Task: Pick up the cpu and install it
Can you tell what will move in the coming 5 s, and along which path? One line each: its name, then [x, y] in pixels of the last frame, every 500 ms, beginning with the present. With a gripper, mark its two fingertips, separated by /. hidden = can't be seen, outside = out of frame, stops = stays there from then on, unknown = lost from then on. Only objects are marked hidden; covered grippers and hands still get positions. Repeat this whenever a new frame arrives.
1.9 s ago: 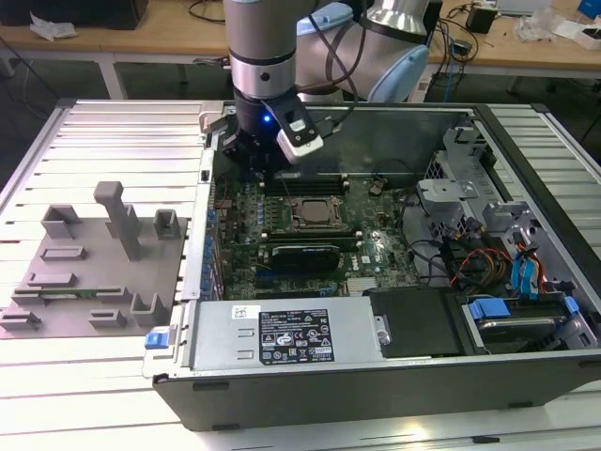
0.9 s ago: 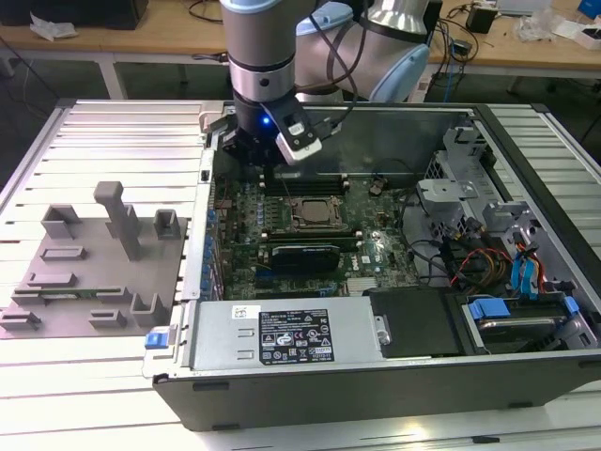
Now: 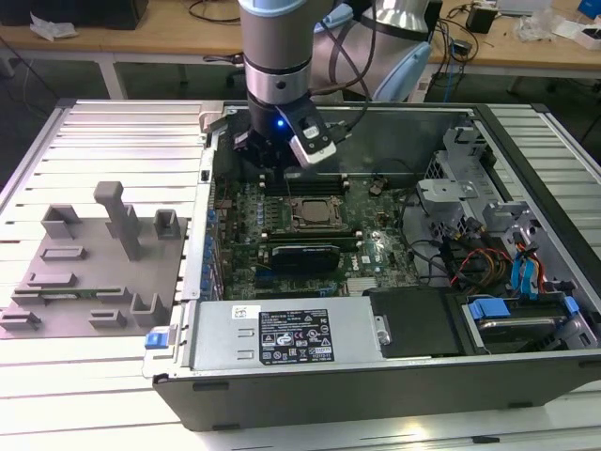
metal cpu socket lever: [287, 186] [302, 187] [311, 188] stops
gripper: [281, 181]/[280, 181] [287, 183]/[286, 183] [289, 183]/[288, 183] [290, 184]/[289, 184] [292, 186]/[291, 186] [293, 188]/[293, 188] [299, 189]/[299, 189] [307, 190]/[307, 190] [309, 188]/[308, 188] stops

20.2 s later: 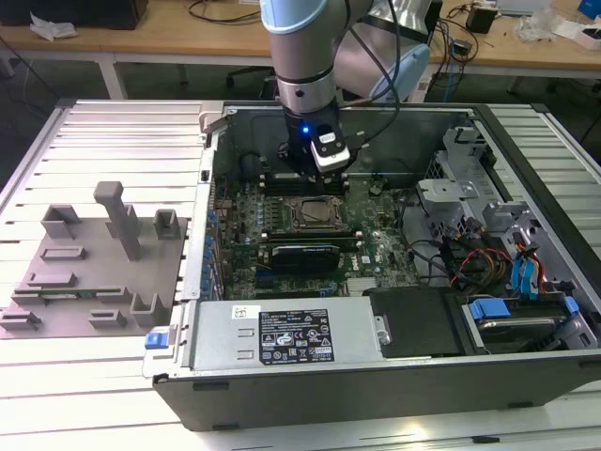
gripper: [323, 191]/[322, 191] [323, 190]/[323, 190] [317, 195]/[316, 195] [310, 197]/[310, 197] [309, 197]/[308, 197] [315, 198]/[314, 198] [316, 203]/[316, 203] [317, 207]/[317, 207] [318, 209]/[318, 209] [317, 210]/[317, 210] [318, 205]/[318, 205]

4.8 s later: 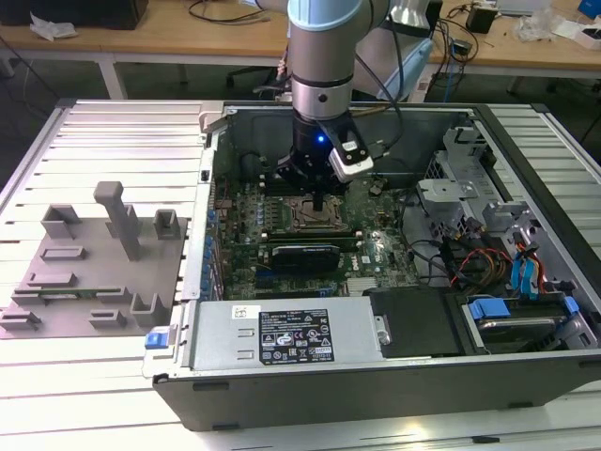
gripper: [318, 208]/[317, 208] [319, 199]/[319, 199] [320, 193]/[319, 193] [320, 193]/[319, 193] [320, 193]/[320, 193] [320, 195]/[320, 195] [320, 196]/[320, 196] [321, 199]/[320, 199] [321, 200]/[320, 200] [321, 203]/[321, 203] [321, 209]/[320, 209]

